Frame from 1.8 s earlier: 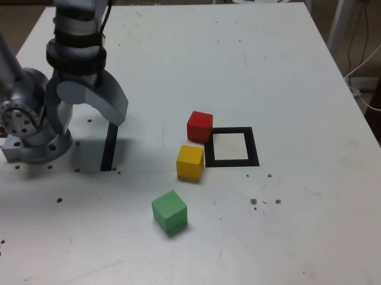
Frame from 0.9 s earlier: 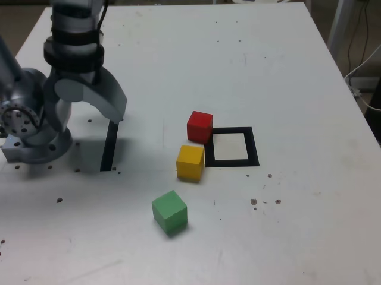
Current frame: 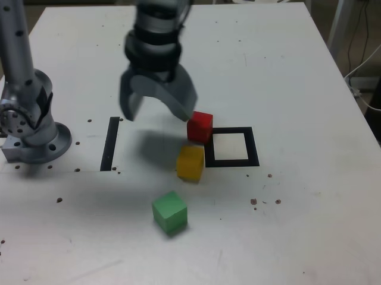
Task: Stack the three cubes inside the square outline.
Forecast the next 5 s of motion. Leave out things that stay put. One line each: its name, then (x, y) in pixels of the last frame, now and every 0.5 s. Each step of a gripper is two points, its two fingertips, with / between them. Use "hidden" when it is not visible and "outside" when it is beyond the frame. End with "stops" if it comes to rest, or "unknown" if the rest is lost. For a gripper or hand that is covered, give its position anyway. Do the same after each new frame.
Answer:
red cube: (200, 127) (200, 127) (200, 127) (198, 126) (194, 127) (215, 132) (225, 141) (228, 140) (231, 141) stops
gripper: (187, 131)/(138, 113) (211, 135)/(166, 115) (204, 140)/(178, 127) (192, 131)/(183, 127) (194, 133)/(184, 129) (215, 140)/(204, 137) (224, 150)/(213, 147) (228, 148)/(214, 145) (262, 155)/(213, 143) (261, 138)/(211, 128) (226, 131)/(174, 119)

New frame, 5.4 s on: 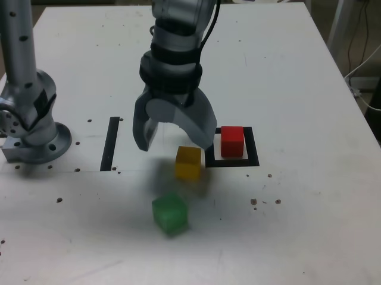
yellow cube: (188, 163) (188, 163) (185, 163) (181, 163) (177, 160) (197, 131) (222, 116) (231, 118) (232, 121) (233, 125) (233, 125)
gripper: (204, 159)/(151, 142) (206, 179)/(156, 160) (187, 184)/(161, 173) (177, 176)/(165, 171) (176, 174)/(165, 170) (192, 143)/(180, 140) (225, 131)/(212, 128) (234, 132)/(222, 129) (237, 138)/(222, 134) (266, 146)/(215, 133) (265, 128)/(212, 118)

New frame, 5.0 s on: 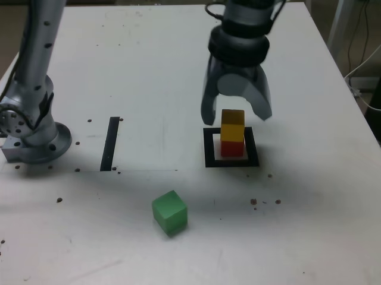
green cube: (170, 212) (170, 212) (170, 212) (170, 212) (170, 212) hidden hidden hidden (172, 155) (196, 136) (219, 117)
gripper: (265, 128)/(212, 118) (235, 121)/(177, 110) (210, 167)/(160, 138) (187, 204)/(145, 165) (185, 236)/(147, 193) (172, 224)/(156, 207) (165, 216)/(158, 207) (158, 203)/(150, 195) (178, 145)/(167, 141) (215, 110)/(203, 108) (229, 111)/(218, 109)

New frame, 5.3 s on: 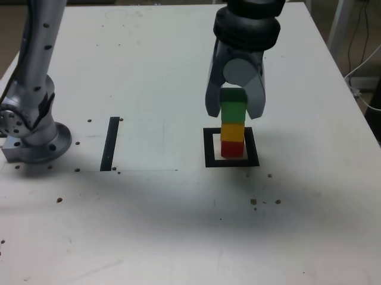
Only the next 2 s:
gripper: (233, 115)/(222, 113) (249, 121)/(222, 115) (271, 125)/(216, 112) (256, 87)/(199, 78) (190, 92)/(134, 79)

